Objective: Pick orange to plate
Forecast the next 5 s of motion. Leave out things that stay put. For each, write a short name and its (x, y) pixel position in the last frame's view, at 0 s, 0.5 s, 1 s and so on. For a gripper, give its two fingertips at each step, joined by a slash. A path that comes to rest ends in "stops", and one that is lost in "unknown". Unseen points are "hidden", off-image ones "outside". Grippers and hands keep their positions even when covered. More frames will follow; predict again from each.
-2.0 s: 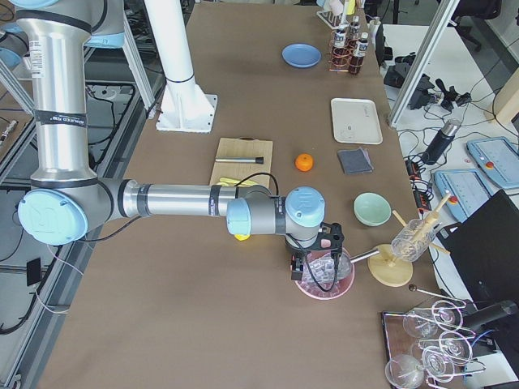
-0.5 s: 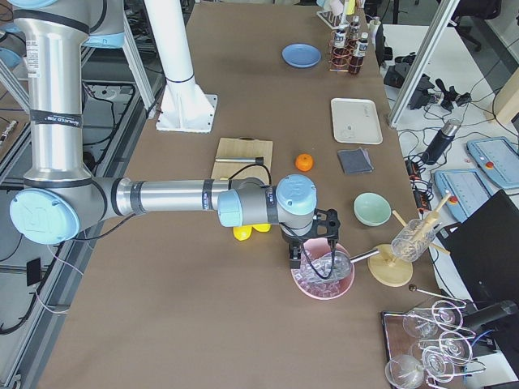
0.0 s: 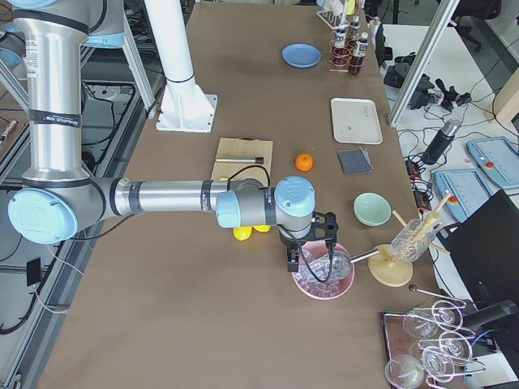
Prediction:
robot's left gripper: outside outside outside outside outside outside outside outside (292, 2)/(290, 6) (298, 26)/(297, 32) (303, 43)/(302, 49)
robot's right gripper: (294, 236)/(293, 265) (292, 242)/(291, 271) (290, 247)/(287, 276) (291, 248)/(289, 277) (292, 246)/(290, 275) (292, 245)/(291, 274) (291, 246)/(289, 275) (289, 246)/(287, 275) (290, 246)/(288, 275) stops

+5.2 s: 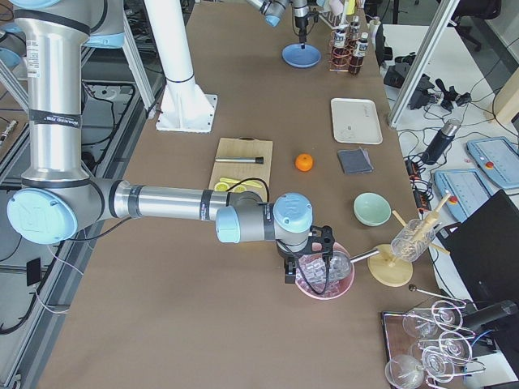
blue plate: (301, 55) (303, 49) (304, 43) (305, 43) (302, 61) (299, 79) (293, 95) (287, 108) (287, 111) stops
robot's left gripper: (303, 44)/(301, 50) (302, 48)/(301, 50) (302, 46)/(302, 47) (306, 29)/(306, 29) (297, 45)/(297, 45) (292, 70)/(293, 70) (287, 87)/(287, 87) (279, 99)/(279, 99) (282, 95)/(284, 97) (282, 89)/(287, 93) (282, 89)/(287, 93)
robot's right gripper: (291, 247)/(290, 276) (289, 247)/(289, 276) (294, 243)/(293, 272) (300, 222)/(300, 250) (304, 195)/(304, 220) (310, 163)/(308, 184) (308, 145)/(306, 163) (305, 142)/(304, 160) (300, 139)/(299, 156) (301, 145)/(300, 161) (302, 153)/(301, 168)

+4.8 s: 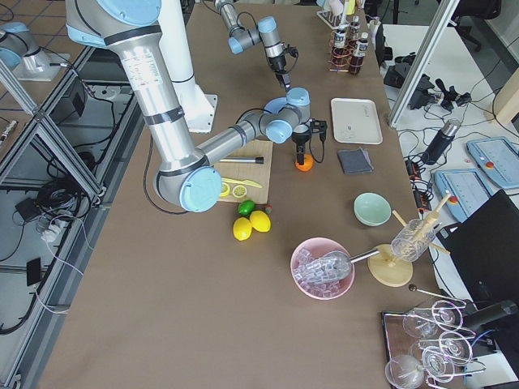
orange: (304, 162) (305, 161) (305, 159) (297, 141) (289, 124) (282, 108) (283, 109) stops
robot's left gripper: (282, 89)/(287, 93) (282, 89)/(287, 93) (285, 87)/(290, 91) (290, 70)/(291, 76) (296, 40)/(295, 47) (298, 26)/(297, 33) (297, 17)/(296, 23) (297, 15)/(295, 20) (294, 13)/(293, 18) (293, 4)/(290, 9) outside
robot's right gripper: (302, 149)/(301, 165) (301, 155)/(300, 170) (303, 154)/(303, 165) (301, 128)/(301, 140) (285, 110)/(285, 121) (279, 104)/(279, 114) (283, 109)/(284, 118) (282, 107)/(283, 117) (290, 93)/(291, 106) (296, 109)/(299, 124) (301, 162)/(309, 181)

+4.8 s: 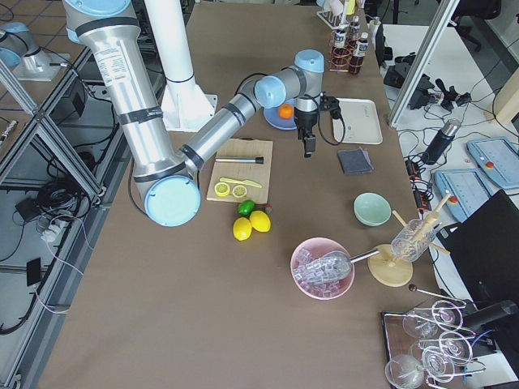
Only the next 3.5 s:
robot's left gripper: outside/(290, 1) outside stops
robot's right gripper: (300, 139)/(307, 156) (301, 195)/(308, 218) (293, 234)/(296, 262) (282, 248)/(283, 278) (282, 248)/(283, 279) (282, 247)/(282, 278) stops

